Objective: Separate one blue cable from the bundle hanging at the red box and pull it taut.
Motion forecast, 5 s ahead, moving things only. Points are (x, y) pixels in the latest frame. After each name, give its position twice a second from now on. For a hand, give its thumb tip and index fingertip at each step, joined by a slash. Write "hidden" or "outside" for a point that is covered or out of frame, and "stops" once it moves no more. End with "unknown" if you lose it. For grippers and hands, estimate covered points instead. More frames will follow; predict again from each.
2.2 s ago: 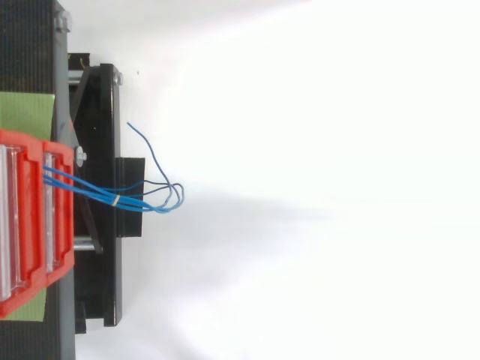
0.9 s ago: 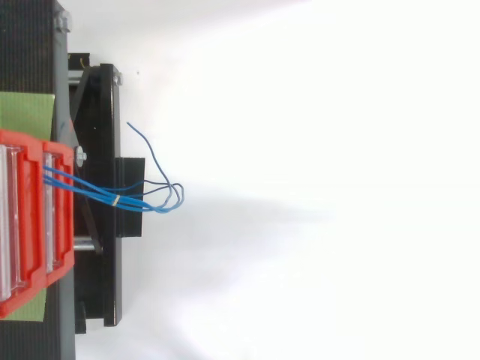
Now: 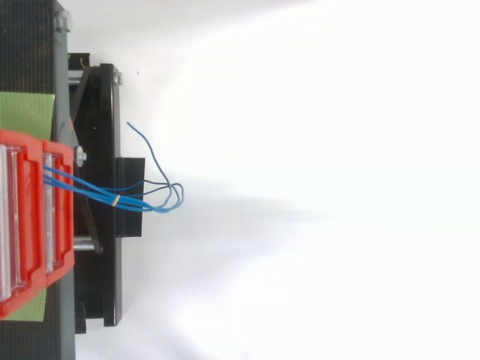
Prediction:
five-fingered robot hand: outside (473, 110)/(384, 114) (385, 131)/(304, 124) (304, 162)/(244, 146) (242, 169)/(199, 157) (212, 163)/(175, 159) (199, 178)/(159, 169) (192, 200)/(140, 183) (189, 217)/(134, 196) (185, 225)/(133, 205) (176, 234)/(128, 213)

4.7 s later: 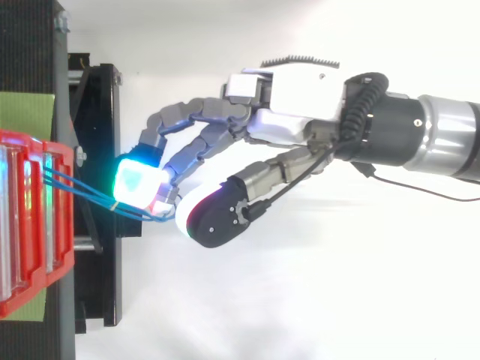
blue cable: (128, 202) (130, 199) (131, 197) (133, 195) (136, 188) (140, 182) (144, 171) (149, 162) (151, 163) (151, 163) (152, 166)
blue cable bundle: (125, 204) (126, 201) (128, 199) (130, 197) (134, 191) (138, 184) (143, 175) (147, 166) (149, 167) (149, 167) (150, 171)
five-fingered robot hand: (182, 227)/(132, 207) (171, 240)/(125, 217) (165, 249)/(122, 227) (166, 248)/(126, 231) (165, 240)/(127, 224) (165, 232)/(127, 218) (160, 205)/(133, 207) (151, 192)/(145, 202) (155, 207)/(146, 204) (148, 194)/(147, 205) (158, 216)/(150, 208)

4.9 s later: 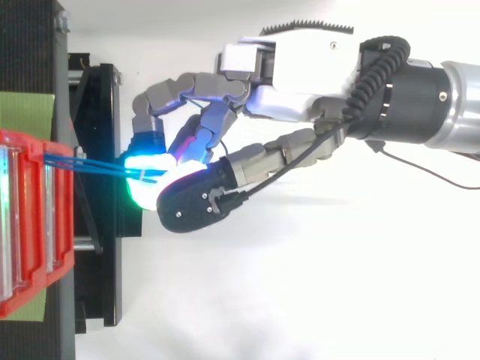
blue cable: (152, 165) (151, 173) (153, 166) (154, 157) (155, 147) stops
blue cable bundle: (150, 169) (149, 177) (151, 171) (152, 162) (153, 152) (154, 149) (155, 156) (155, 160) stops
five-fingered robot hand: (154, 211)/(149, 206) (175, 233)/(154, 214) (156, 204)/(154, 210) (153, 182)/(156, 198) (154, 163)/(160, 183) (156, 162)/(162, 177) (168, 186)/(164, 180) (181, 205)/(166, 182) (165, 166)/(167, 181) (167, 186)/(168, 182) (171, 192)/(168, 182)

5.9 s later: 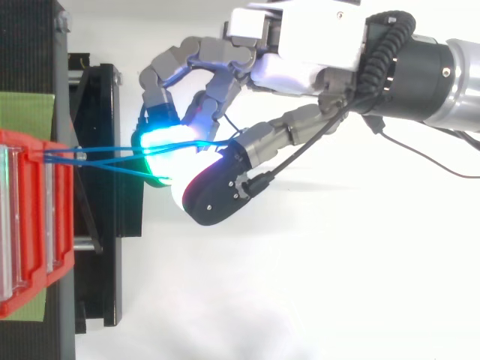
blue cable: (157, 145) (157, 148) (158, 151) (157, 146) (157, 150) (157, 155) (157, 159) (156, 168) stops
blue cable bundle: (155, 160) (155, 161) (155, 163) (155, 160) (154, 163) (154, 166) (154, 169) (153, 175) (151, 183) stops
five-fingered robot hand: (178, 202)/(169, 182) (157, 166)/(169, 181) (160, 171)/(170, 181) (177, 198)/(170, 180) (173, 192)/(170, 182) (169, 187)/(170, 183) (165, 181)/(170, 184) (168, 194)/(170, 186) stops

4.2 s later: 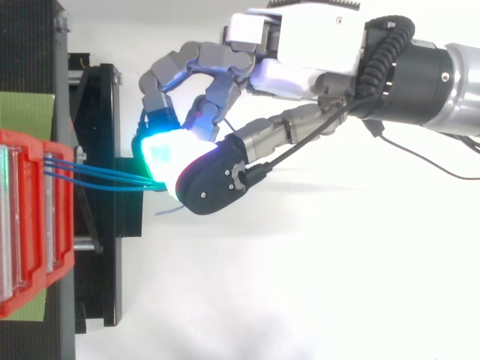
blue cable: (156, 172) (156, 172) (156, 171) (156, 171) (156, 170) (158, 172) (158, 169) (157, 161) (157, 152) (156, 142) (156, 144)
five-fingered robot hand: (172, 193)/(169, 186) (171, 191)/(169, 187) (171, 197)/(167, 189) (170, 204)/(166, 191) (169, 207)/(165, 192) (153, 171)/(165, 192) (166, 190)/(166, 194) (163, 185)/(166, 194) (154, 170)/(166, 194) (145, 155)/(167, 194) (160, 159)/(167, 195)

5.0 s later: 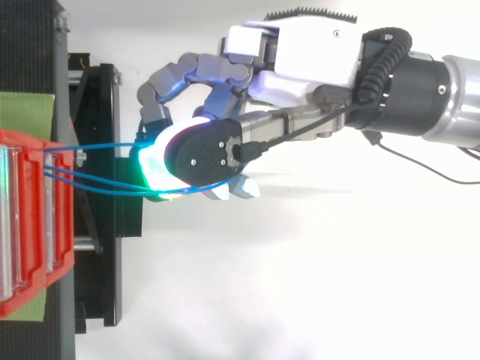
blue cable: (156, 144) (149, 135) (148, 134) (148, 130) (149, 123) (150, 125) (152, 121) (160, 113) (164, 107) (169, 100) (173, 94)
blue cable bundle: (151, 187) (141, 166) (138, 176) (133, 186) stops
five-fingered robot hand: (160, 159)/(167, 195) (157, 137)/(155, 176) (161, 179)/(151, 177) (172, 207)/(151, 174) (167, 135)/(158, 162) (163, 128)/(157, 163) (165, 149)/(154, 161) (168, 140)/(159, 153) (174, 139)/(165, 151) (180, 139)/(171, 149) (185, 138)/(175, 147)

